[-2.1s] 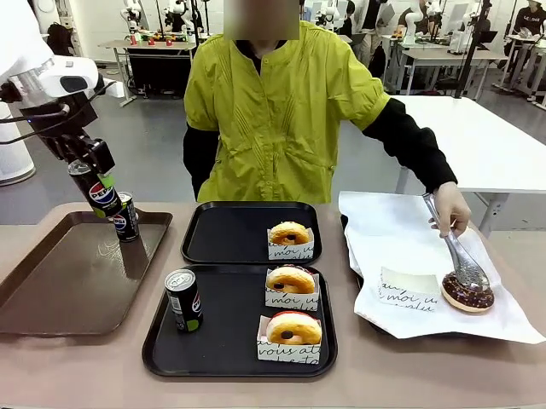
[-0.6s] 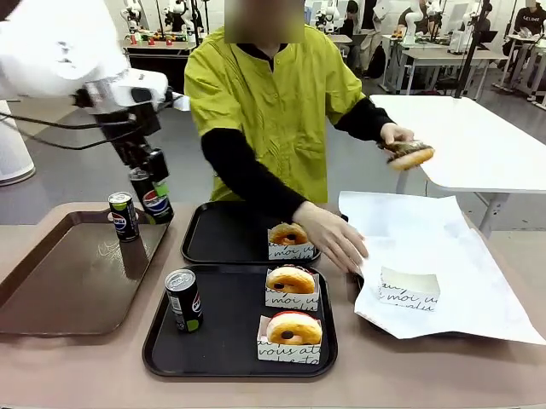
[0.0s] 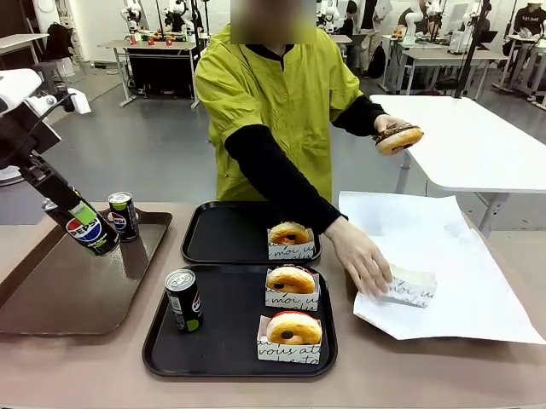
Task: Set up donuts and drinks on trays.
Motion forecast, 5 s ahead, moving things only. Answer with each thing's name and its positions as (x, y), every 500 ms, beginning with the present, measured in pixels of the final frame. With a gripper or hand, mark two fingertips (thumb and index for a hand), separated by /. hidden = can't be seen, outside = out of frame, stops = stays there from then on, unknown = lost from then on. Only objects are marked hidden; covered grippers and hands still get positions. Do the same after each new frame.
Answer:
black Pepsi can: (82, 223) (82, 225) (84, 225) (122, 204) (170, 203) (107, 230) (73, 245) (81, 241) (113, 221) (167, 191) (190, 188)
chocolate sprinkle donut: (398, 139) (336, 118) (264, 125) (247, 139) (244, 149) (270, 190) (286, 214) stops
white paper box with lettering: (406, 286) (297, 188) (247, 164) (247, 158) (247, 160) (271, 197) (286, 220) stops
metal tongs: (390, 135) (351, 121) (299, 124) (286, 128) (290, 130) (330, 114) (346, 105) (329, 109) (316, 111) (315, 112) (320, 117)
human hand on the left: (386, 267)/(392, 280) (276, 172)/(283, 184) (229, 150)/(233, 163) (230, 147)/(233, 156) (228, 148)/(233, 158) (253, 187)/(258, 198) (268, 210)/(273, 222) outside outside outside outside
human hand on the right: (381, 133)/(397, 131) (354, 116)/(352, 130) (307, 124)/(309, 134) (296, 128)/(299, 135) (301, 126)/(302, 138) (332, 120)/(325, 130) (343, 118)/(333, 127) (325, 123)/(318, 130) (311, 126)/(309, 131) (309, 126)/(308, 132) (315, 128)/(312, 137)
robot's left gripper: (90, 222)/(80, 211) (90, 224)/(81, 212) (92, 223)/(83, 212) (131, 202)/(121, 191) (177, 201)/(167, 192) (131, 224)/(124, 212) (79, 249)/(76, 231) (80, 250)/(78, 233) (125, 218)/(118, 205) (177, 189)/(163, 180) (209, 187)/(193, 179)

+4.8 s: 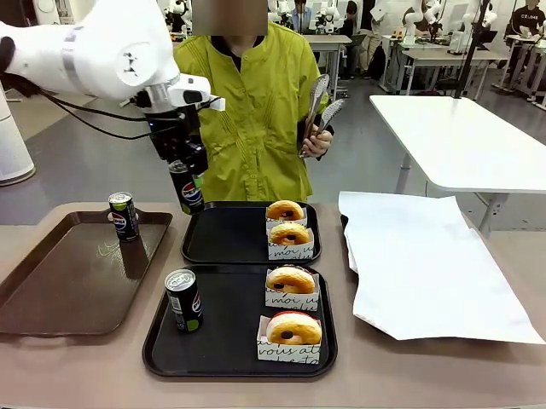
black Pepsi can: (187, 187) (194, 189) (205, 193) (219, 204) (223, 214) (225, 219) stops
metal tongs: (318, 115) (323, 119) (326, 124) (324, 152) (323, 164) stops
human hand on the right: (312, 127)/(311, 135) (318, 130)/(315, 139) (324, 133)/(319, 144) (323, 148)/(321, 165) (324, 154)/(321, 174) stops
robot's left gripper: (198, 186)/(182, 178) (211, 190)/(195, 182) (216, 194)/(200, 188) (232, 199)/(215, 194) (235, 213)/(218, 209) (239, 213)/(216, 205) (232, 195)/(203, 182) (225, 200)/(195, 187) (227, 198)/(197, 185) (223, 196)/(193, 185) (136, 191)/(103, 185)

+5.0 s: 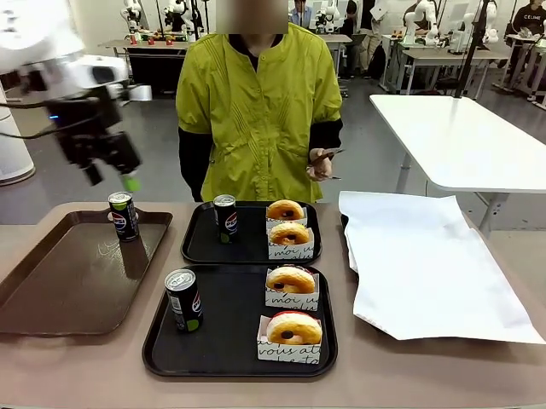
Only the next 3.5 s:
robot's left gripper: (136, 191)/(103, 185) (58, 221)/(19, 218) (57, 221)/(19, 219) outside outside outside stops

